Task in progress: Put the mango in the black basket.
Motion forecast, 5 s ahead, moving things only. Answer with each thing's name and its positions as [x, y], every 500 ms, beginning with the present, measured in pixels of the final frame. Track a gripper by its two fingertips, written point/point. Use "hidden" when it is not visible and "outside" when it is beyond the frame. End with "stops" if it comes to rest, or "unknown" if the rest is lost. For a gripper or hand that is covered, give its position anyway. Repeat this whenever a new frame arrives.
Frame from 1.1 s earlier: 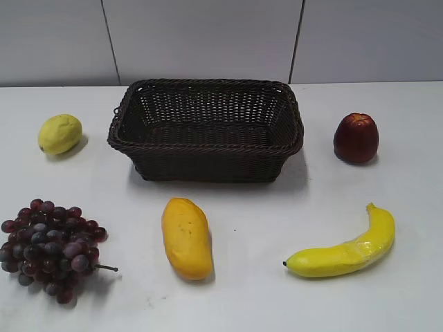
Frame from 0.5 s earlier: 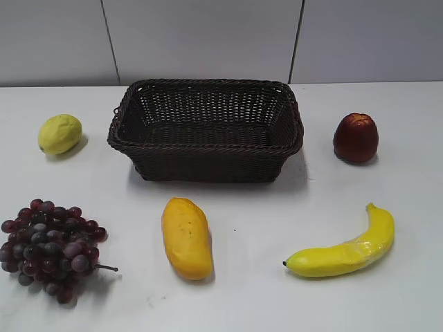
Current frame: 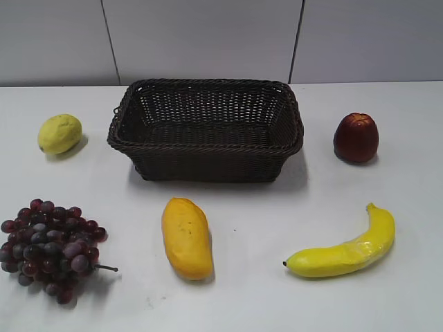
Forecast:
orange-yellow mango: [187, 239] [187, 239] [187, 239] [187, 239] [187, 239] [187, 239] [186, 236] [176, 208] [175, 97] [240, 58] [219, 92]
robot's right gripper: outside outside [354, 151]/[389, 149] [233, 196]/[267, 187] [176, 235]/[210, 214] [165, 252]/[208, 236] [169, 270]/[210, 257] [153, 247]/[192, 234] [161, 94]/[197, 77] [222, 75]/[256, 67] [206, 115]/[236, 106]

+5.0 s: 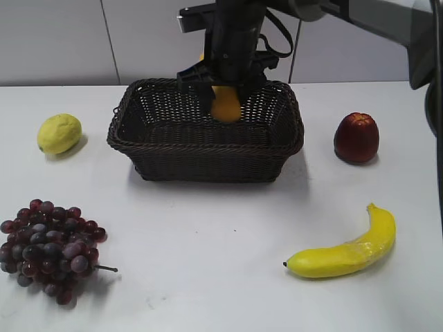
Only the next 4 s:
orange-yellow mango: [220, 90] [211, 119] [207, 135] stops
robot's right gripper: [207, 113]/[237, 105] [200, 124]/[236, 113] [227, 92]/[263, 84] [328, 73]/[368, 67] [388, 159]/[435, 150] outside outside outside outside

